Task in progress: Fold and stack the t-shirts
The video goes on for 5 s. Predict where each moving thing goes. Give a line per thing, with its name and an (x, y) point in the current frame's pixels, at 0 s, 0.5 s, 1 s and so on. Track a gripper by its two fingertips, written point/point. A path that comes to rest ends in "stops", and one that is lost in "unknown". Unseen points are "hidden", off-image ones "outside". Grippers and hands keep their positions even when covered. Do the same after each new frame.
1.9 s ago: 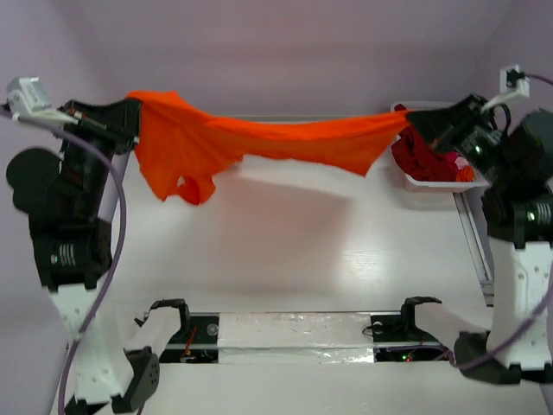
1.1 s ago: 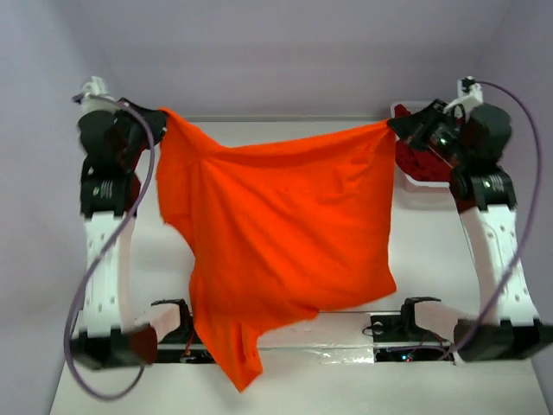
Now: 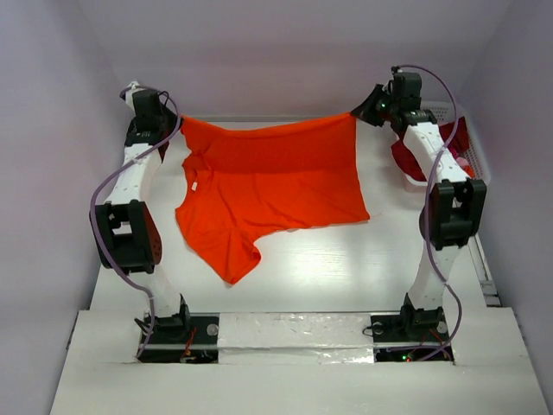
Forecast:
orange t-shirt: (261, 187) (260, 187) (262, 193) (262, 195) (262, 198) stops
robot's left gripper: (176, 120)/(177, 118) (177, 119)/(178, 117) (188, 140)/(190, 138) (186, 146)/(188, 145) (191, 154)/(192, 153) (195, 162)/(196, 161) (193, 169)/(195, 168) (194, 179)/(196, 178) (195, 192)/(196, 190) (195, 198)/(197, 197) (192, 205)/(194, 203)
robot's right gripper: (353, 112)/(353, 112) (344, 120)/(344, 120) (343, 123)/(343, 123) (344, 129)/(344, 129) (345, 133)/(345, 133) (345, 134)/(345, 134) (345, 138)/(345, 138) (343, 144)/(343, 144) (346, 149)/(346, 149) (348, 153)/(349, 153) (352, 156)/(353, 157)

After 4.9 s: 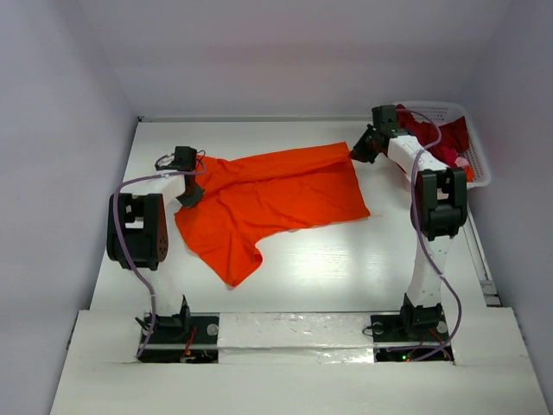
robot's left gripper: (193, 205)/(195, 203) (190, 204)/(193, 202) (187, 205)/(192, 201) (169, 199)/(192, 178) (175, 218)/(201, 199) (189, 225)/(214, 206) (200, 173)/(218, 162) (200, 172)/(213, 165) (207, 181)/(218, 176) (211, 179)/(216, 177) (212, 176)/(214, 175)
robot's right gripper: (352, 155)/(353, 156) (353, 158)/(353, 158) (348, 158)/(361, 170) (354, 150)/(371, 164) (351, 159)/(373, 174) (347, 177)/(368, 190) (346, 175)/(367, 187) stops

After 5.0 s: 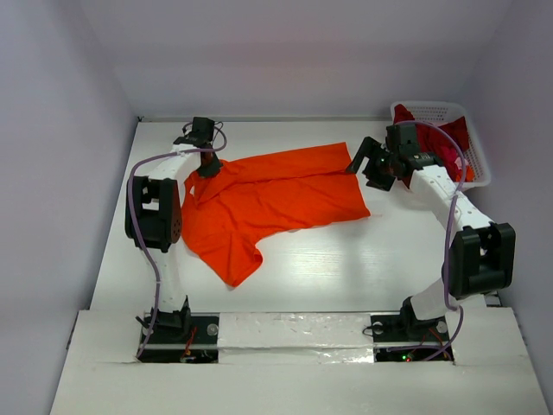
robot's left gripper: (212, 176)/(214, 175) (211, 182)/(212, 181) (221, 190)/(223, 189) (228, 196)/(230, 196) (228, 201)/(230, 200) (220, 216)/(235, 212) (211, 208)/(228, 199) (219, 246)/(229, 241) (223, 268)/(236, 263) (225, 279)/(240, 273) (225, 282)/(238, 278)
robot's right gripper: (345, 171)/(366, 183) (345, 170)/(365, 181) (345, 167)/(365, 178) (345, 167)/(365, 178) (345, 165)/(365, 177) (345, 165)/(365, 177) (345, 179)/(365, 191) (344, 195)/(364, 206) stops

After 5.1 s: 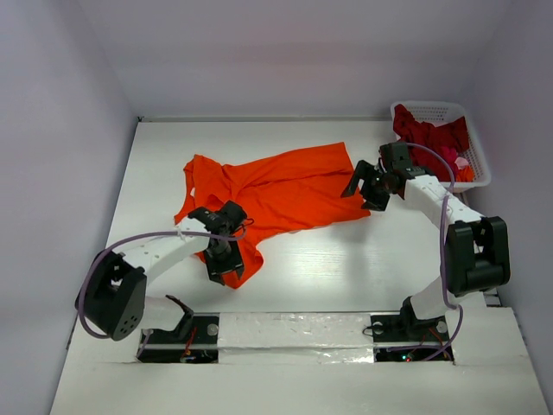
robot's left gripper: (225, 283)/(238, 279) (226, 287)/(239, 284) (227, 287)/(238, 285) (228, 288)/(239, 286) (232, 288)/(235, 287) (232, 287)/(235, 287) (235, 281)/(237, 280) stops
robot's right gripper: (341, 196)/(361, 206) (340, 196)/(359, 207) (340, 196)/(358, 206) (340, 196)/(358, 206) (340, 197)/(358, 207) (340, 194)/(359, 205) (345, 193)/(361, 204) (356, 195)/(373, 207) (356, 205)/(372, 217) (353, 208)/(369, 220) (355, 209)/(369, 222)

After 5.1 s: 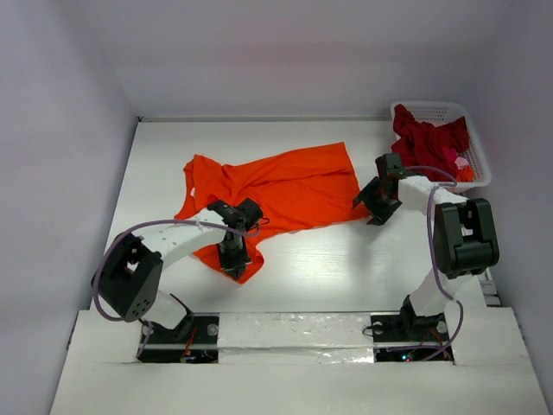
orange t-shirt: (264, 201) (264, 201) (264, 201) (264, 201) (263, 201) (264, 196) (264, 194) (263, 191) stops
robot's left gripper: (236, 278)/(238, 277) (239, 274)/(241, 273) (239, 274)/(241, 273) (239, 274)/(241, 273) (240, 267)/(242, 266) (245, 242)/(247, 242) (227, 228)/(229, 227) (207, 212)/(209, 211) (202, 210)/(204, 209) (199, 206)/(201, 205) (197, 205)/(199, 204)
robot's right gripper: (356, 208)/(370, 222) (362, 210)/(371, 219) (365, 212)/(369, 217) (367, 215)/(367, 215) (367, 214)/(367, 214) (370, 202)/(370, 202) (374, 188)/(374, 188) (370, 184)/(370, 184) (367, 171)/(367, 171) (360, 168)/(360, 168) (355, 167)/(355, 167)

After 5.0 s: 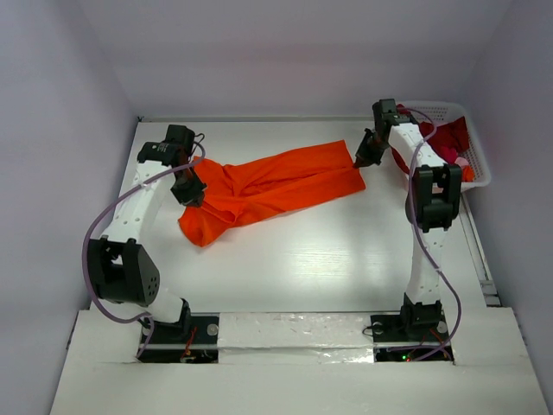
robot's left gripper: (197, 205)/(199, 204) (194, 204)/(196, 203) (191, 203)/(193, 202) (191, 198)/(192, 197) (193, 191)/(194, 190) (186, 184)/(188, 183) (186, 182)/(187, 180) (188, 186)/(192, 183) (183, 188)/(194, 181) (183, 193)/(193, 186) (217, 193)/(225, 189)
robot's right gripper: (355, 167)/(355, 167) (345, 163)/(345, 163) (347, 165)/(347, 165) (347, 166)/(347, 166) (347, 166)/(347, 166) (347, 166)/(347, 166) (347, 166)/(347, 166) (347, 165)/(347, 165) (349, 162)/(349, 162) (346, 151)/(358, 156) (351, 146)/(368, 154)

